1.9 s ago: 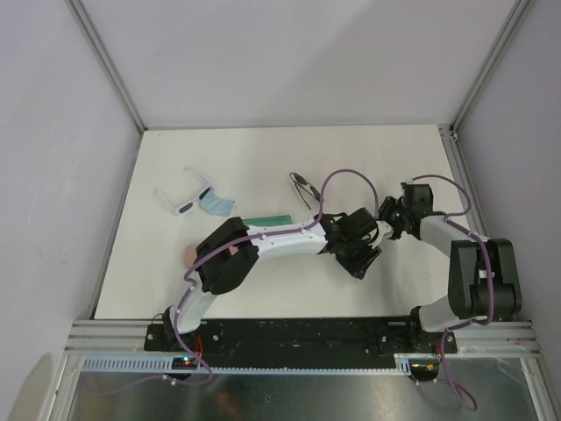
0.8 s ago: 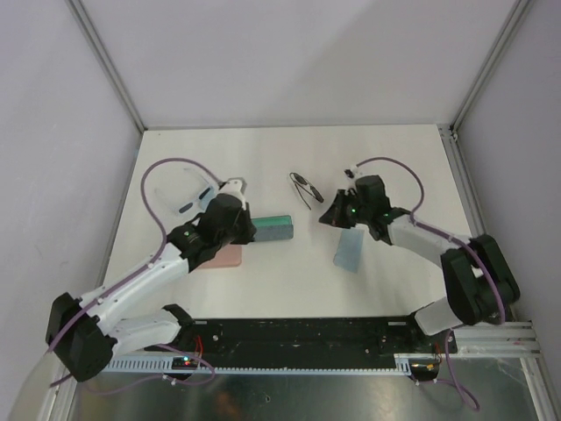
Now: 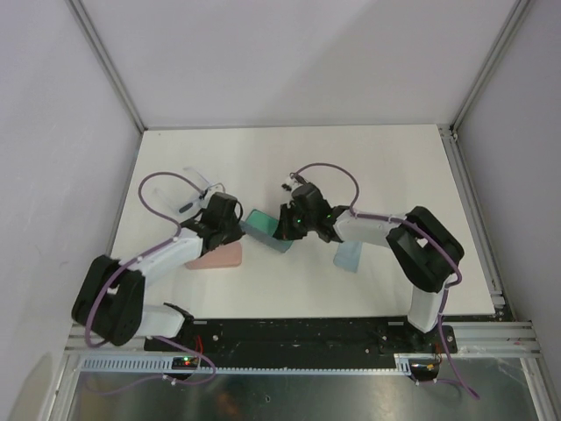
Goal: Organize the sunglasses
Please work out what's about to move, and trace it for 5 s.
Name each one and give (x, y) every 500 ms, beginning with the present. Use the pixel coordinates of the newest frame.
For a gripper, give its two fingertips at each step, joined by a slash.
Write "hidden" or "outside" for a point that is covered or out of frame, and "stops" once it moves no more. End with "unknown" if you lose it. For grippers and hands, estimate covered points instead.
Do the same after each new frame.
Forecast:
grey-blue glasses case with green lining: (267, 231) (264, 231) (266, 232) (272, 234) (277, 237) stops
robot's left gripper: (238, 232)/(238, 232) (254, 211)/(254, 211) (265, 211)/(265, 211) (285, 236)/(285, 236) (293, 242)/(293, 242) (323, 243)/(325, 244) (351, 261)/(356, 263) (357, 263)/(363, 267) (353, 266)/(359, 271) (352, 270)/(352, 270) (341, 265)/(341, 265)
robot's right gripper: (274, 238)/(274, 238) (279, 229)/(279, 229) (321, 217)/(322, 217) (351, 224)/(352, 224) (361, 229)/(362, 229) (375, 230)/(379, 231) (391, 228)/(396, 231) (395, 230)/(400, 233) (395, 229)/(400, 233) (392, 232)/(397, 235) (370, 240)/(376, 244)

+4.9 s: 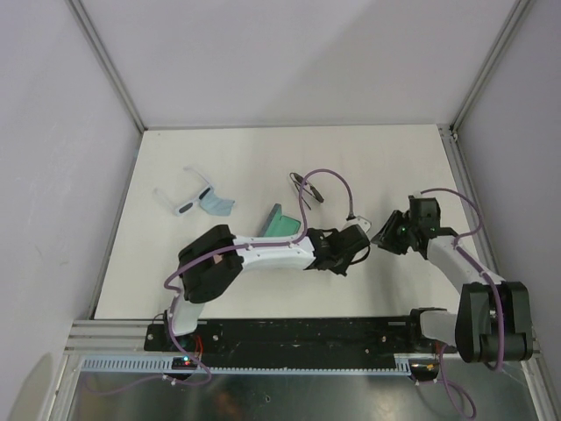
light blue cleaning cloth: hidden hidden hidden (345, 249) (329, 246) (303, 243) (287, 242) (284, 242) stops
robot's left gripper: (341, 265)/(341, 265) (341, 265)/(341, 265) (340, 266)/(340, 266) (336, 264)/(336, 264) (316, 258)/(316, 258) (294, 258)/(294, 258) (278, 252)/(278, 252) (274, 253)/(274, 253) (273, 257)/(273, 257) (269, 256)/(270, 257) (265, 253)/(272, 254)
robot's right gripper: (372, 240)/(378, 244) (364, 243)/(369, 247) (361, 240)/(363, 242) (364, 242)/(364, 242) (344, 230)/(344, 230) (317, 227)/(317, 227) (303, 222)/(303, 222) (297, 219)/(297, 219) (293, 220)/(293, 220) (288, 217)/(291, 218) (290, 214)/(295, 216)

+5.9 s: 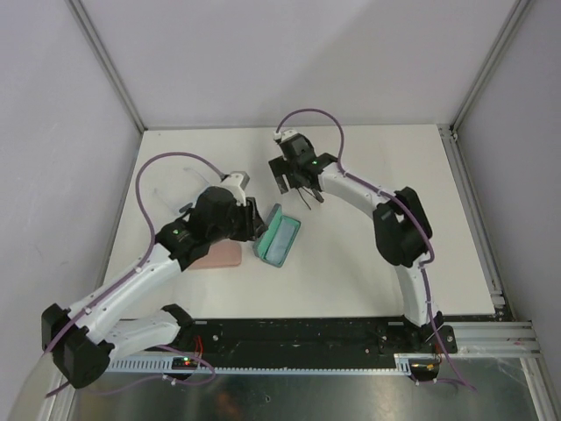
dark aviator sunglasses: (306, 189) (306, 189) (308, 189) (312, 189) (320, 193) (319, 203) (310, 218) (302, 230) (296, 236) (294, 241) (290, 241)
robot's left gripper: (256, 225)/(266, 226) (246, 222)/(257, 222) (245, 222)/(256, 223) (245, 225)/(256, 226) (245, 228)/(255, 228) (245, 225)/(255, 224) (245, 223)/(254, 221) (246, 230)/(253, 228) (251, 242)/(255, 241) (254, 243)/(257, 242) (258, 246)/(261, 245)
robot's right gripper: (285, 186)/(307, 176) (296, 189)/(313, 178) (302, 187)/(311, 181) (310, 187)/(311, 186) (326, 187)/(326, 187) (324, 197)/(324, 197) (315, 219)/(315, 219) (307, 228)/(307, 228) (302, 234)/(302, 234) (299, 239)/(299, 239) (296, 237)/(296, 237)

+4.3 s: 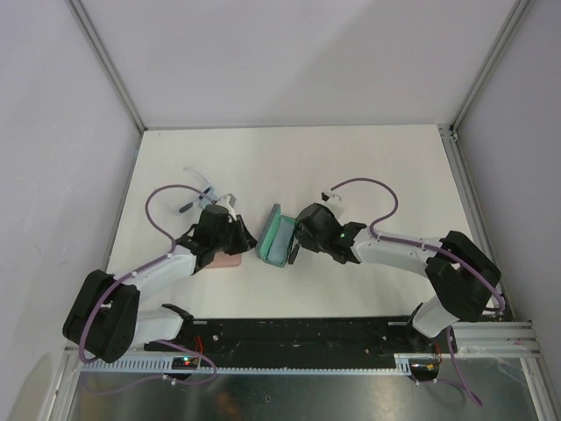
dark aviator sunglasses: (295, 240) (291, 242) (290, 241) (291, 242) (290, 242) (288, 241) (283, 241) stops
robot's left gripper: (253, 243)/(257, 242) (256, 246)/(259, 245) (259, 246)/(262, 246) (259, 246)/(262, 246) (259, 246)/(262, 246) (259, 246)/(262, 246) (259, 246)/(262, 246) (259, 242)/(262, 242) (253, 231)/(260, 229) (259, 225)/(264, 223) (265, 227)/(267, 226)
robot's right gripper: (301, 239)/(301, 239) (298, 238)/(298, 238) (295, 238)/(295, 238) (295, 236)/(295, 236) (299, 237)/(299, 237) (292, 237)/(296, 237) (277, 239)/(281, 240) (283, 233)/(286, 233) (313, 237)/(315, 238) (306, 244)/(306, 244) (301, 246)/(301, 246)

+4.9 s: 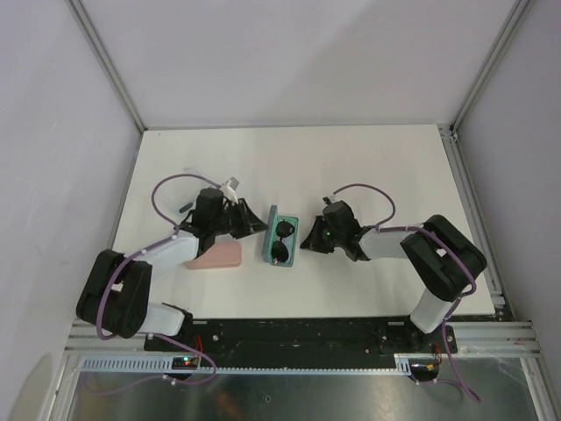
grey-blue glasses case with green lining: (280, 238) (279, 236) (279, 237) (279, 237) (279, 237) (288, 234) (337, 220) hidden hidden (337, 220) (337, 220)
robot's left gripper: (264, 227)/(267, 226) (270, 224)/(270, 224) (286, 241)/(286, 241) (270, 217)/(270, 217) (218, 221)/(221, 219) (208, 226)/(211, 224) (210, 230)/(216, 227) (195, 252)/(216, 231) (197, 263)/(208, 235) (196, 264)/(206, 236) (204, 257)/(208, 244)
robot's right gripper: (302, 246)/(302, 246) (294, 242)/(294, 242) (295, 242)/(295, 242) (293, 233)/(293, 233) (240, 230)/(240, 230) (266, 242)/(266, 242) (329, 232)/(329, 232) (307, 227)/(325, 224) (330, 225)/(348, 224) (335, 229)/(352, 229) (340, 229)/(357, 229)

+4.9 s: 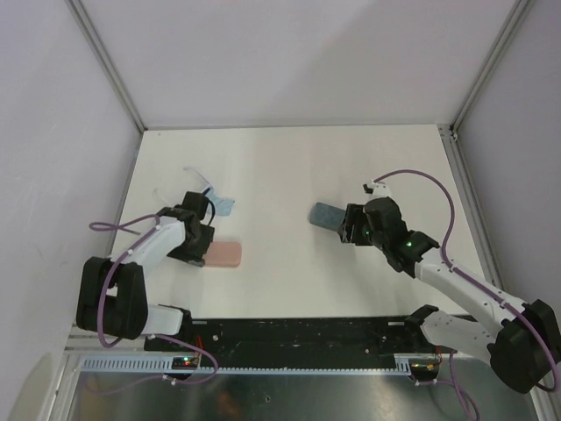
pink glasses case: (214, 254) (241, 240) (269, 237) (281, 236) (281, 236) (282, 236) (289, 228) (289, 218) (292, 204) (289, 207) (288, 210)
robot's left gripper: (203, 262)/(209, 243) (227, 248)/(232, 241) (269, 246)/(283, 235) (199, 231)/(219, 209) (194, 246)/(216, 227) (192, 243)/(215, 225) (216, 239)/(238, 227) (249, 223)/(263, 218) (267, 198)/(274, 195) (277, 193)/(282, 191) (278, 194)/(283, 191)
robot's right gripper: (339, 229)/(356, 230) (341, 230)/(358, 231) (334, 231)/(360, 230) (296, 243)/(319, 228) (269, 240)/(289, 222) (274, 242)/(288, 227) (280, 230)/(296, 223) (284, 213)/(294, 215) (290, 198)/(292, 204) (288, 202)/(288, 207) (287, 205)/(287, 210)

